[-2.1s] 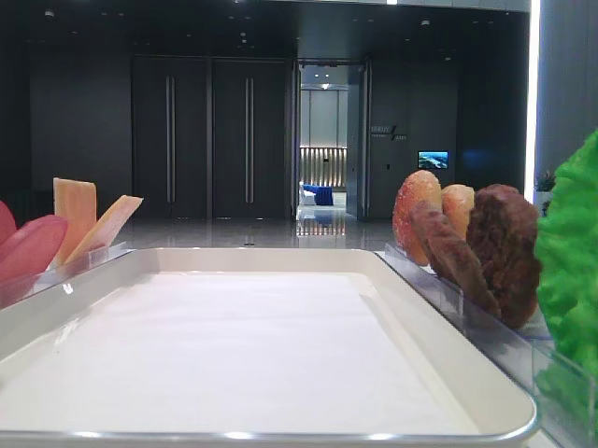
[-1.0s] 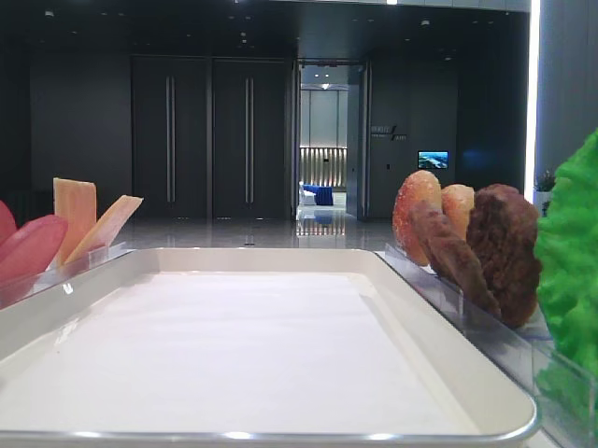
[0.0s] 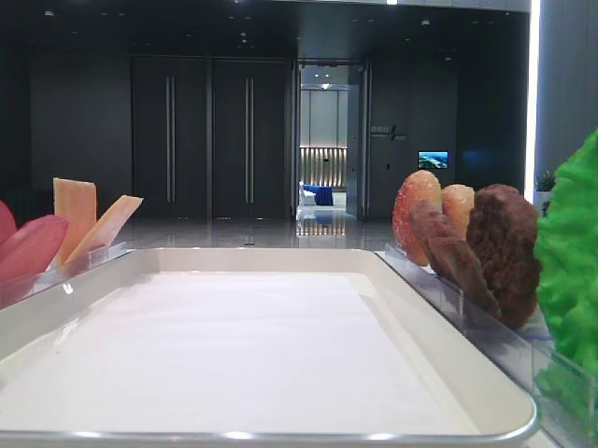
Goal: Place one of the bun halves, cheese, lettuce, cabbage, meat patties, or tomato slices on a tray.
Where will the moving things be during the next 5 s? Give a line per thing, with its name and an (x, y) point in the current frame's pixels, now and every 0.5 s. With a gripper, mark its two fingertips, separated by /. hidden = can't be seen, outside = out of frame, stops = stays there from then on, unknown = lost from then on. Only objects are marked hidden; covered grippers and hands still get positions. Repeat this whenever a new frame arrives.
robot's left gripper: outside outside outside outside outside outside/(11, 174) outside/(17, 266) outside outside outside outside

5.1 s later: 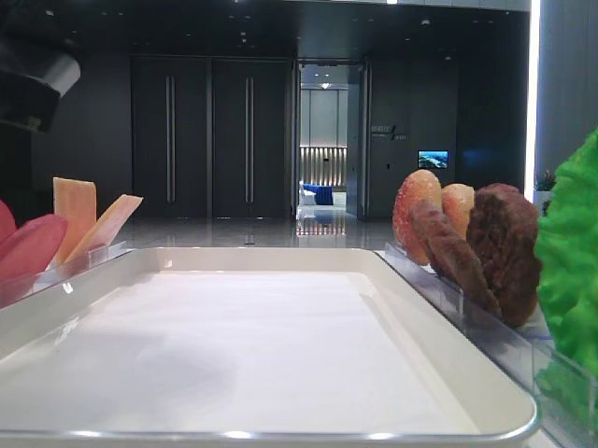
round bun half with pale cut face: hidden (37, 156) (127, 99) (202, 139) (254, 196) (255, 233) (228, 269) (206, 285) (197, 308) (191, 330) (191, 330)
robot's left gripper: outside (68, 127)/(92, 129) (177, 121)/(200, 116) (219, 145)/(240, 139) (286, 215)/(306, 208) (281, 273)/(303, 267) (231, 293)/(285, 280) (152, 312)/(265, 299) (118, 222)/(233, 205) (88, 80)/(199, 65) outside/(55, 67)

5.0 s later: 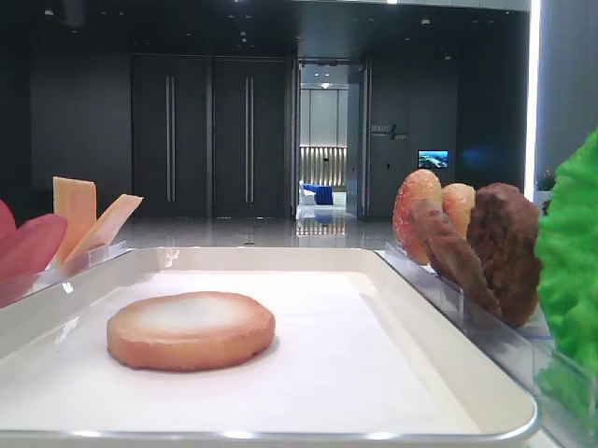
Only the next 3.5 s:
robot's left gripper: outside/(75, 68) outside outside stops

